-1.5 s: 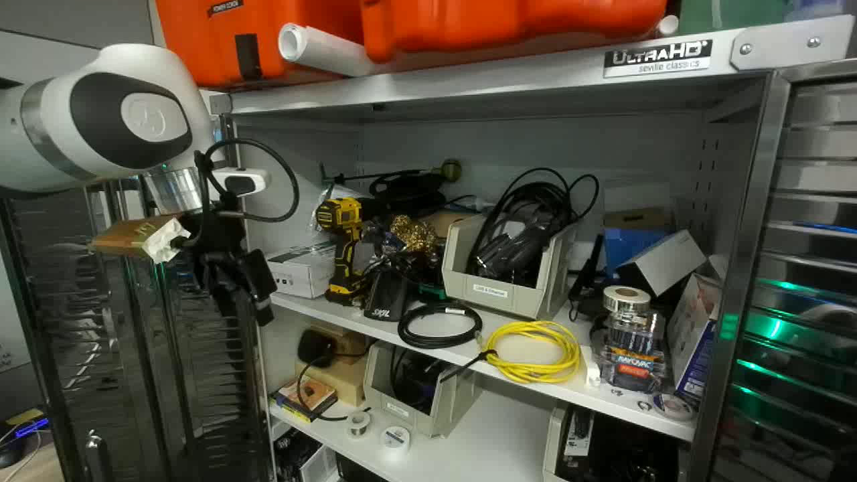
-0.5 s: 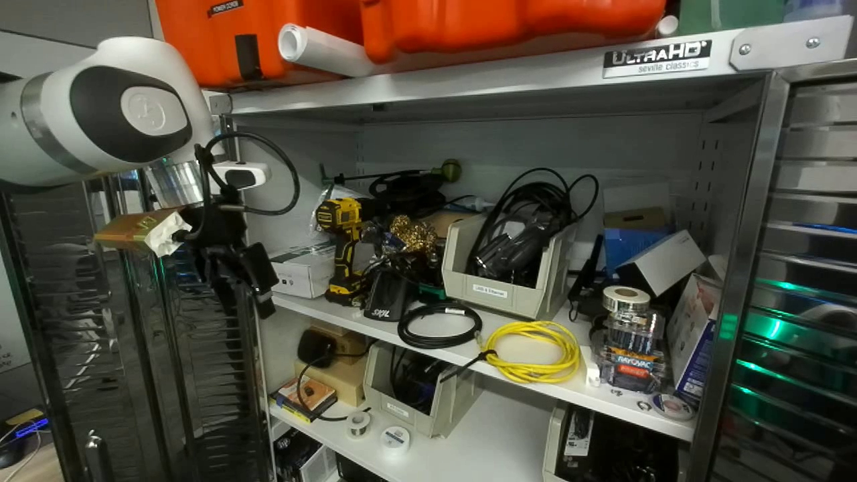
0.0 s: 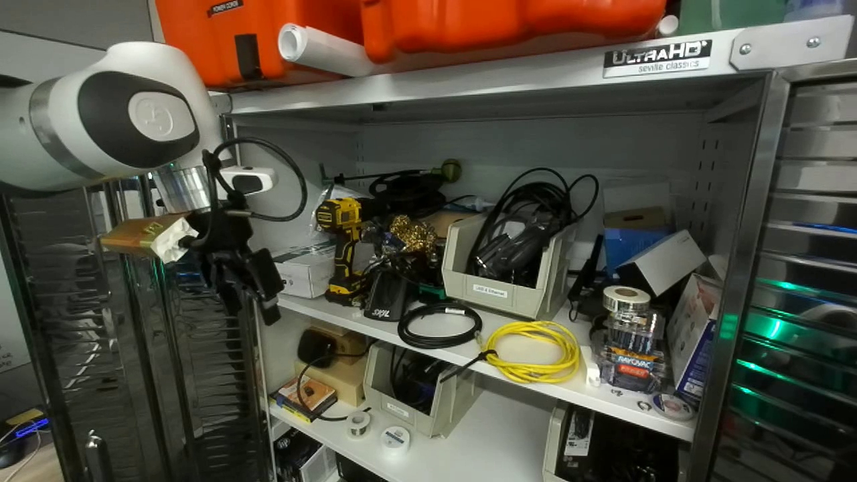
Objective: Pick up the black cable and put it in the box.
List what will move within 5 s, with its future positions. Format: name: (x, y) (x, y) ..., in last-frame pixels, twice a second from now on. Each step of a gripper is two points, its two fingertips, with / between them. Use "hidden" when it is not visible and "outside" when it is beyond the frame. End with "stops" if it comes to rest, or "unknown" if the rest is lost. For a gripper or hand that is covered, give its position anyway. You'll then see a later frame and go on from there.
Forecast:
gripper: (275, 319)/(239, 311) (313, 341)/(272, 335) (371, 345)/(326, 339) (408, 343)/(365, 329) (419, 335)/(385, 307) (410, 322)/(386, 288) (419, 334)/(400, 295) (430, 352)/(416, 310) (445, 348)/(431, 308) (449, 363)/(437, 323) (440, 368)/(429, 330)

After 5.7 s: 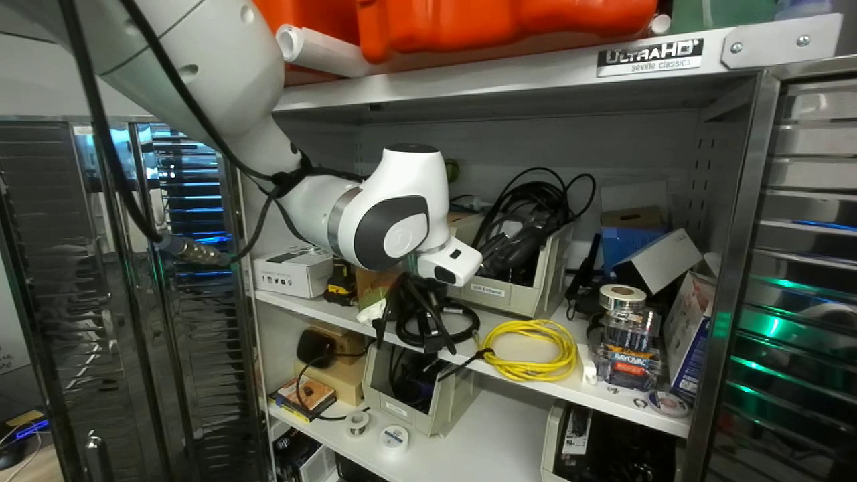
coiled black cable: (439, 325) (435, 325) (426, 325) (420, 320) (419, 315) (419, 310) (427, 281) (444, 237) (469, 195) (500, 187) (513, 194)
gripper: (432, 358)/(427, 342) (429, 359)/(428, 357) (417, 363)/(416, 362) (416, 357)/(414, 356) (424, 339)/(423, 338) (426, 334)/(425, 333) (440, 302)/(439, 301) (459, 258)/(458, 258) (492, 210)/(490, 209) (529, 202)/(527, 201) (535, 214)/(534, 213)

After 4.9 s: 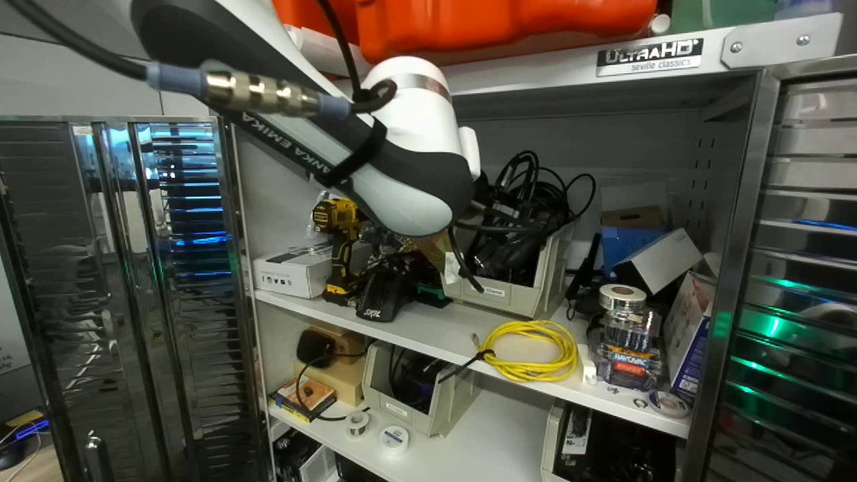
coiled black cable: (513, 193) (518, 204) (521, 212) (522, 219) (522, 221) stops
gripper: (535, 213)/(534, 212) (531, 226)/(530, 225) (524, 224)/(523, 223) (522, 223)/(507, 213) (516, 223)/(485, 202) (512, 240)/(481, 217) (490, 262)/(459, 238) (458, 298)/(428, 274) (453, 348)/(423, 312) (481, 397)/(447, 347) (488, 379)/(457, 329)

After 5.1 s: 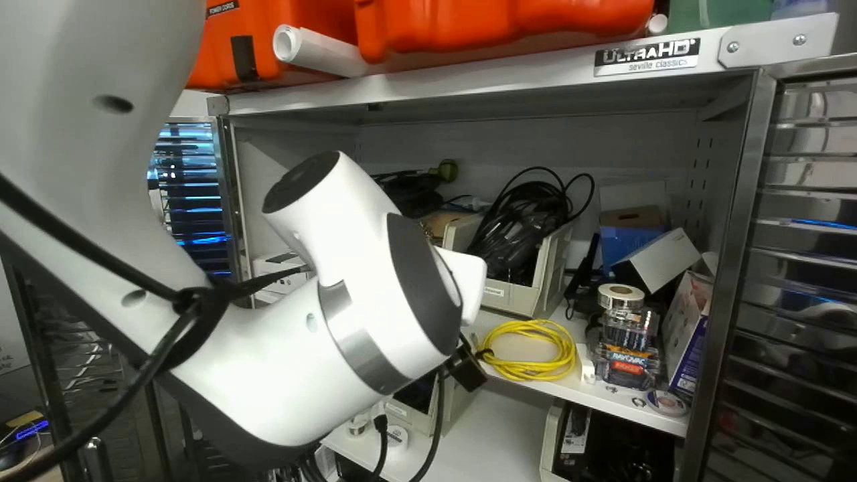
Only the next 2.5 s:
gripper: (477, 376)/(448, 327) (432, 385)/(406, 338) (415, 419)/(392, 368) (365, 474)/(349, 415) outside/(306, 440) outside

